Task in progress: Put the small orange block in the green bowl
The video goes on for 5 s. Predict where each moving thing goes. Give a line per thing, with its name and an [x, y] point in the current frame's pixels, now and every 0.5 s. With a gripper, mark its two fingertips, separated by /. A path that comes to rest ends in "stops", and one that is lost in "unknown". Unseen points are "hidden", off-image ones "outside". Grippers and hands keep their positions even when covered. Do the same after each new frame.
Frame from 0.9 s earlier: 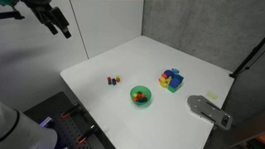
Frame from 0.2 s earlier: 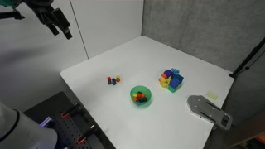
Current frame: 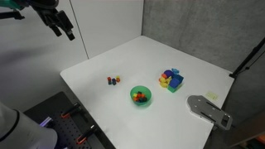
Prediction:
gripper: [72, 41]/[61, 37] [84, 47]/[73, 43] [95, 57]/[85, 53] [105, 67]/[95, 63] [111, 69]/[101, 66] [113, 71]/[102, 69] [113, 69]/[102, 70] [113, 73]/[103, 74] [112, 75]/[102, 76] [112, 77]/[103, 78] [111, 79]/[106, 80]

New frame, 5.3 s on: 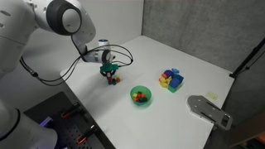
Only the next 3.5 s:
small orange block: [109, 79] [115, 73] [124, 78] [133, 84] [139, 89] [140, 92] stops
gripper: [111, 78]/[108, 79] [117, 73]/[114, 73] [126, 74]/[123, 74] [137, 81]/[134, 80] [143, 90]/[138, 87] [143, 86]/[134, 81] [135, 76]/[126, 70] [130, 62]/[120, 56]

